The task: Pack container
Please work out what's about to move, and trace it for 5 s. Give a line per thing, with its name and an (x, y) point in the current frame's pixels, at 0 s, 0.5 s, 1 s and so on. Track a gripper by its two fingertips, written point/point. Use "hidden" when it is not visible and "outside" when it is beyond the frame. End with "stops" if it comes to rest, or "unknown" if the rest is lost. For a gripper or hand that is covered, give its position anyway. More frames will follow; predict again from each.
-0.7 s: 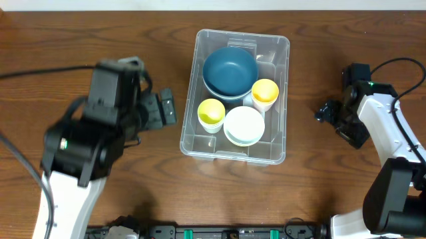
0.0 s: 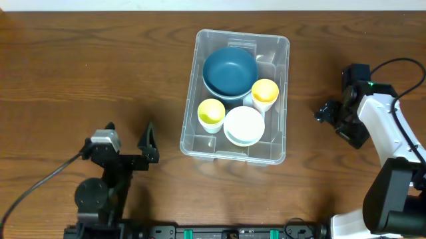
robot's left gripper: (113, 123)/(148, 123) (116, 131)/(150, 132) (122, 135)/(153, 135) stops
robot's right gripper: (323, 121)/(350, 142) (323, 121)/(350, 142) (323, 121)/(350, 142) (323, 121)/(350, 142) (323, 121)/(350, 142) (335, 102)/(365, 126) (335, 113)/(367, 126) (313, 125)/(351, 122) (309, 127)/(347, 124) (305, 133)/(341, 129) (305, 133)/(341, 129)

